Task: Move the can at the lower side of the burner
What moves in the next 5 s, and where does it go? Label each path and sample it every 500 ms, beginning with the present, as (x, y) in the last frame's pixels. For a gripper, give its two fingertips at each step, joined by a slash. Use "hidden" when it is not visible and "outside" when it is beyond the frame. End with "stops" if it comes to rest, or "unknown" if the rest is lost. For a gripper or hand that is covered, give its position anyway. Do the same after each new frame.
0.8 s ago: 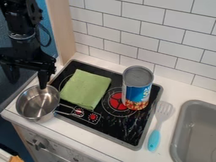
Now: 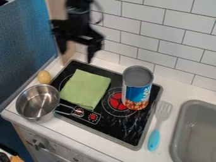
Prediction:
blue alphabet soup can: (137, 88) (137, 88) (137, 88) (137, 88) (137, 88) (136, 89) (126, 96) (115, 105) (104, 114) (97, 121) (96, 122)
black robot gripper: (63, 54)/(89, 63) (106, 50)/(130, 61) (139, 59)/(163, 68) (140, 62)/(161, 74) (139, 67)/(156, 80) (135, 75)/(153, 89) (126, 81)/(142, 96) (113, 90)/(130, 105) (102, 96)/(121, 112) (97, 96)/(116, 112) (99, 85)/(118, 100)

